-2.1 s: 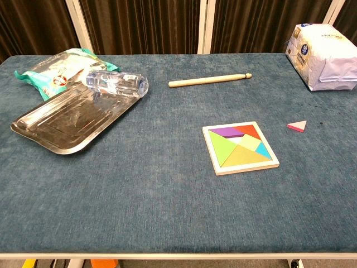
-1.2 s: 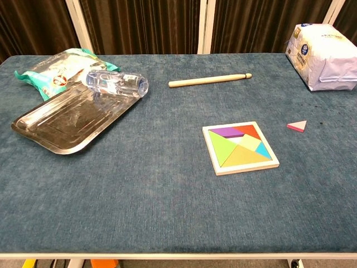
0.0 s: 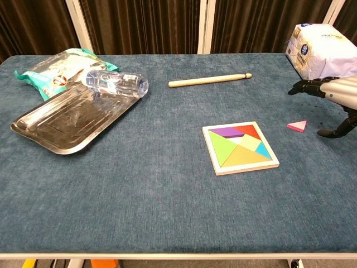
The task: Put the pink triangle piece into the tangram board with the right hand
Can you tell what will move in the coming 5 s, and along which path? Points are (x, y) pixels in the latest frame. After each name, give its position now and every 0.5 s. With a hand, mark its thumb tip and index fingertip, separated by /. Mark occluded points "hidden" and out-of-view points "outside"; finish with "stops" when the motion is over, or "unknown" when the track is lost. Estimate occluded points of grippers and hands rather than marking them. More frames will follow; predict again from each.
pink triangle piece: (298, 126) (298, 126) (298, 126) (300, 127) (303, 127) (296, 122) (271, 121) (247, 131) (236, 136) stops
right hand: (318, 132)/(289, 93) (311, 133)/(290, 109) (307, 134)/(293, 119) (306, 134)/(297, 122) (307, 132)/(301, 121) (300, 126)/(295, 116) (276, 125)/(270, 115) (252, 135)/(246, 125) (241, 140)/(234, 130) (239, 140)/(233, 130) (240, 140)/(231, 127)

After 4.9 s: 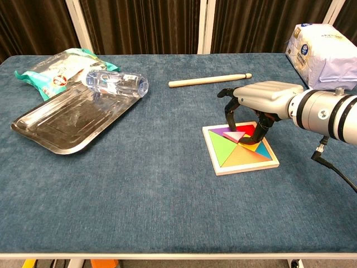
right hand: (239, 140)/(234, 131) (243, 140)/(218, 111) (238, 131)/(213, 97) (253, 95)/(228, 112) (254, 104)/(234, 127) (253, 105)/(240, 131) (252, 109)/(241, 136) (252, 105)/(238, 131) (252, 102)/(234, 125) (247, 109)/(230, 132) (250, 107)/(233, 130)

